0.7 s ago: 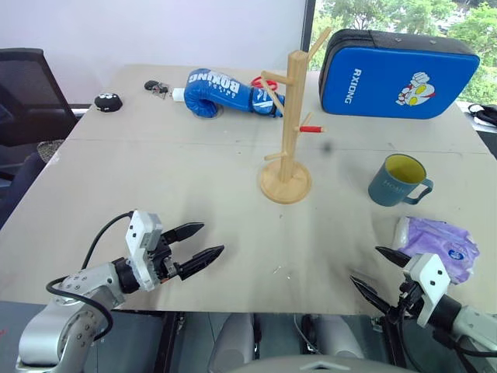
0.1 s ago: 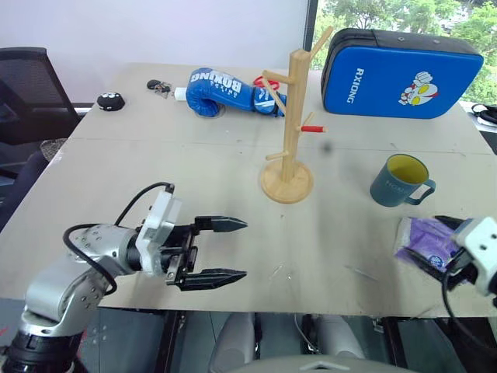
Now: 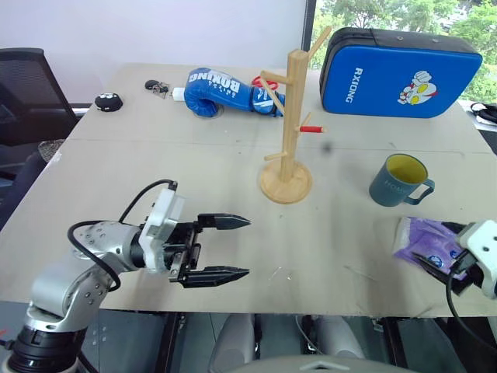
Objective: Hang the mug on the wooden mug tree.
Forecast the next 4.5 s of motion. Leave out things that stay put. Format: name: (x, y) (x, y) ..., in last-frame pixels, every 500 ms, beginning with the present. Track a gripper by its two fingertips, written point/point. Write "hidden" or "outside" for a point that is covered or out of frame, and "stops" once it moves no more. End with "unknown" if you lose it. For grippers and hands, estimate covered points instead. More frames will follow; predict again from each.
teal mug with yellow interior: (399, 180) (398, 179) (401, 180) (403, 180) (398, 179) (390, 177) (367, 171) (334, 161) (301, 154) (294, 159)
purple tissue pack: (435, 247) (458, 237) (470, 215) (466, 189) (464, 187) stops
left gripper: (251, 222)/(249, 271) (256, 219)/(257, 267) (260, 211)/(265, 257) (260, 201)/(269, 245) (255, 199)/(265, 243) (246, 197)/(257, 239) (227, 189)/(241, 227) (205, 191)/(219, 228) (180, 192)/(192, 228) (170, 177)/(183, 212)
right gripper: (441, 223)/(412, 253) (461, 231)/(444, 249) (466, 219)/(456, 230) (442, 202)/(429, 208) (422, 205)/(406, 206) (413, 184)/(403, 190) (391, 163)/(384, 171) (356, 142)/(352, 150) (320, 127)/(314, 138) (323, 122)/(309, 143)

